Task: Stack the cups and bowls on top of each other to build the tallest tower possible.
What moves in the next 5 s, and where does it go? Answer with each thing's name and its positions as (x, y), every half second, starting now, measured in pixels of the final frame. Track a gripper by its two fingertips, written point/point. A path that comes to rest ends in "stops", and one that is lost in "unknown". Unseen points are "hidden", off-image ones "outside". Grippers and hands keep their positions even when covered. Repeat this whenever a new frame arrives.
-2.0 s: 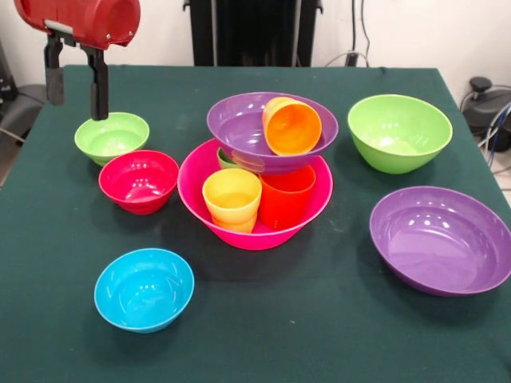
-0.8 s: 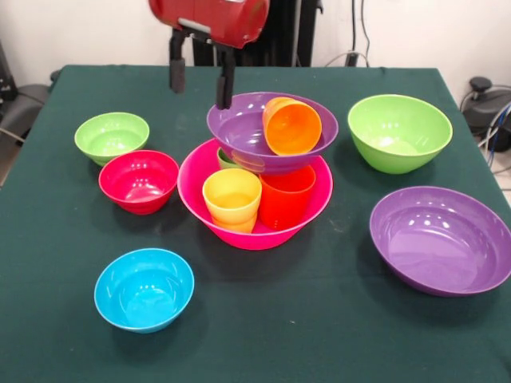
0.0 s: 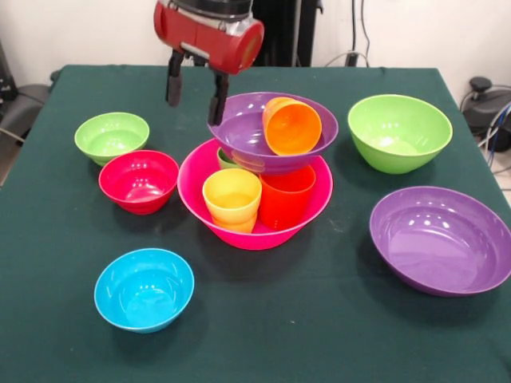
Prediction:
purple bowl with sticker: (272, 132) (272, 132) (272, 132) (272, 132) (272, 132) (272, 132) (272, 129) (261, 131) (254, 135) (252, 137) (248, 140)
orange cup: (291, 126) (291, 126) (291, 126) (291, 126) (291, 126) (291, 126) (285, 122) (267, 123) (254, 127) (247, 129) (241, 127)
large pink bowl: (255, 191) (255, 191) (255, 191) (255, 191) (255, 191) (255, 191) (255, 187) (261, 189) (266, 191) stops
yellow cup: (232, 201) (232, 201) (232, 201) (232, 201) (232, 201) (232, 201) (232, 195) (238, 199) (248, 205) stops
red cup: (286, 194) (286, 194) (286, 194) (286, 194) (286, 194) (286, 194) (285, 189) (288, 191) (295, 191) stops
gripper: (207, 133)/(177, 118) (193, 134)/(167, 120) (183, 120)/(158, 108) (209, 124)/(183, 113) (242, 129)/(214, 120) (276, 142)/(246, 133) (269, 147)/(240, 138) (243, 146)/(215, 136) (236, 156)/(208, 145) (239, 165)/(210, 153) (252, 180)/(222, 169)

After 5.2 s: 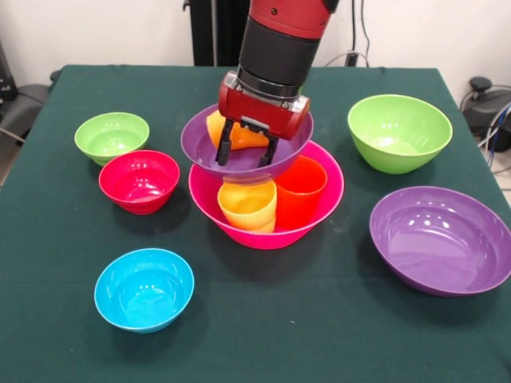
purple bowl with sticker: (247, 142) (249, 145) (250, 146) (250, 148) (251, 149) (255, 149) (255, 150) (249, 150) (243, 147) stops
orange cup: (239, 126) (238, 129) (237, 132) (238, 134) (238, 135) (240, 137) (241, 138) (235, 137) (229, 134) stops
yellow cup: (248, 207) (251, 208) (255, 209) (258, 210) (259, 211) (264, 214) (264, 215) (261, 214) stops
gripper: (256, 185)/(226, 174) (262, 189)/(232, 177) (267, 190)/(238, 178) (271, 192)/(241, 180) (272, 193)/(242, 181) (282, 193)/(252, 181) (290, 191)/(260, 179) (284, 181)/(255, 168) (277, 170)/(249, 156) (274, 162)/(246, 147) (265, 146)/(237, 130)

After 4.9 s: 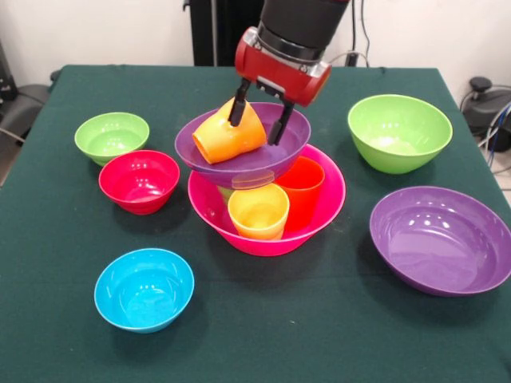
purple bowl with sticker: (243, 145) (243, 145) (243, 145) (243, 145) (243, 145) (243, 145) (243, 145) (243, 145) (242, 145) (241, 143) (222, 149)
orange cup: (230, 132) (230, 132) (230, 132) (230, 132) (230, 132) (230, 132) (230, 132) (230, 132) (229, 131) (228, 130) (207, 139)
yellow cup: (259, 213) (259, 213) (259, 213) (259, 213) (259, 213) (259, 213) (259, 213) (259, 213) (258, 213) (258, 212) (271, 206)
red cup: (296, 193) (296, 193) (296, 193) (296, 193) (296, 193) (296, 193) (296, 193) (296, 193) (296, 193) (295, 194) (295, 182)
gripper: (267, 149)/(238, 134) (264, 138)/(235, 122) (281, 146)/(251, 130) (313, 158)/(281, 143) (320, 162)/(286, 147) (321, 161)/(287, 145) (330, 176)/(295, 161) (301, 189)/(270, 173) (288, 181)/(260, 164) (287, 177)/(259, 159) (272, 177)/(272, 177)

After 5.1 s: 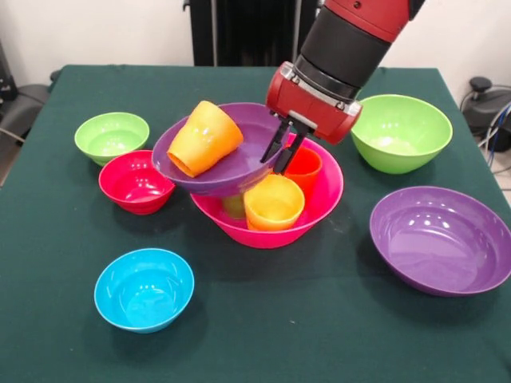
purple bowl with sticker: (220, 149) (218, 148) (204, 98) (197, 90) (194, 101) (205, 118) (220, 137) (231, 157) (244, 170) (257, 163) (257, 151)
orange cup: (205, 140) (203, 138) (196, 84) (189, 74) (185, 85) (194, 103) (209, 124) (220, 144) (230, 157) (243, 150) (244, 138)
gripper: (272, 179)/(272, 179) (270, 176)/(270, 176) (248, 138)/(248, 138) (243, 123)/(243, 123) (237, 137)/(237, 137) (252, 157)/(252, 157) (267, 176)/(267, 176) (278, 198)/(278, 198) (294, 212)/(294, 212) (309, 202)/(309, 202) (305, 191)/(305, 191)

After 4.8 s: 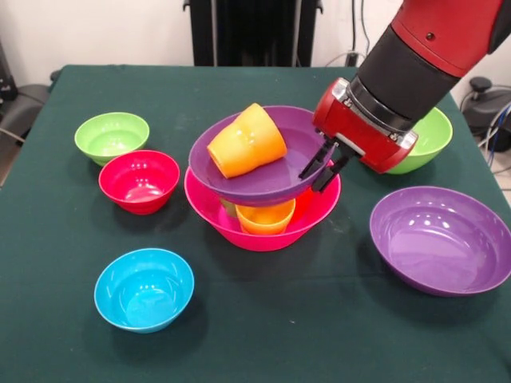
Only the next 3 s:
purple bowl with sticker: (261, 156) (252, 147) (246, 143) (244, 143) (252, 150) (256, 155) (255, 155)
orange cup: (248, 143) (240, 132) (233, 127) (232, 127) (239, 135) (243, 140) (242, 140)
gripper: (307, 194)/(307, 194) (293, 185)/(293, 185) (289, 183)/(289, 183) (289, 185)/(289, 185) (296, 187)/(296, 187) (312, 199)/(286, 175) (320, 190)/(292, 167)

